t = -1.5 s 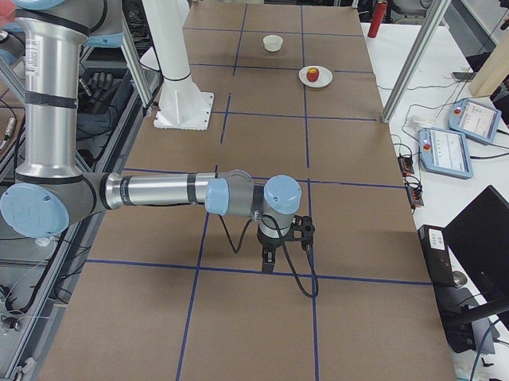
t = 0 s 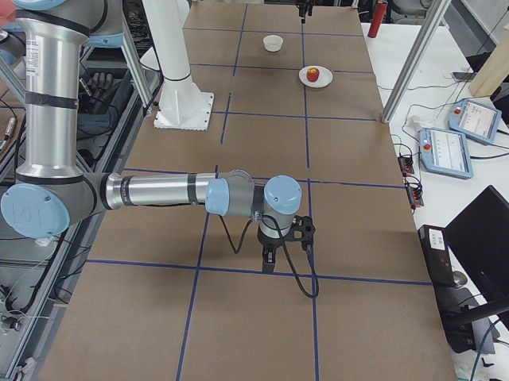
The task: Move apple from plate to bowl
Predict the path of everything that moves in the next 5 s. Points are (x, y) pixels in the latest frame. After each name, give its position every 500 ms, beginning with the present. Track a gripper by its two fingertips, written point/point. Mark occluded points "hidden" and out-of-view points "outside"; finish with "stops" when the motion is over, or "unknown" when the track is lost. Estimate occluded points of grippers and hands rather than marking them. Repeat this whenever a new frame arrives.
red and yellow apple: (313, 75) (313, 75) (313, 75) (313, 75) (313, 75) (313, 75) (313, 74) (315, 54) (297, 42) (279, 31) (276, 37)
right gripper: (303, 23)/(303, 20) (310, 43)/(310, 39) (316, 62)/(316, 58) (315, 69)/(316, 65) (315, 77)/(315, 72) (315, 79)/(315, 75) (314, 79)/(314, 74) (316, 58)/(316, 54) (296, 46)/(297, 42) (277, 35)/(278, 31) (276, 39)/(276, 35)

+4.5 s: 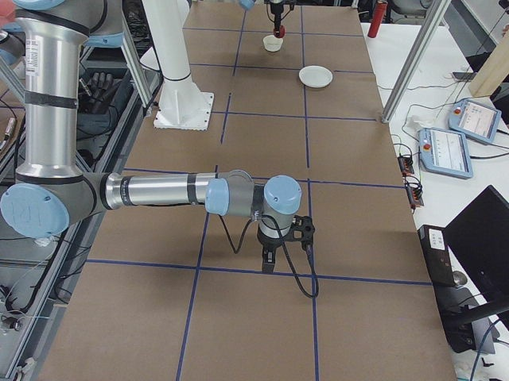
red and yellow apple: (279, 31) (276, 36) (274, 41) stops
right gripper: (277, 35)/(278, 31) (276, 39)/(276, 35) (276, 42)/(276, 38) (284, 30)/(284, 26) (292, 18)/(292, 14) outside outside outside outside outside outside

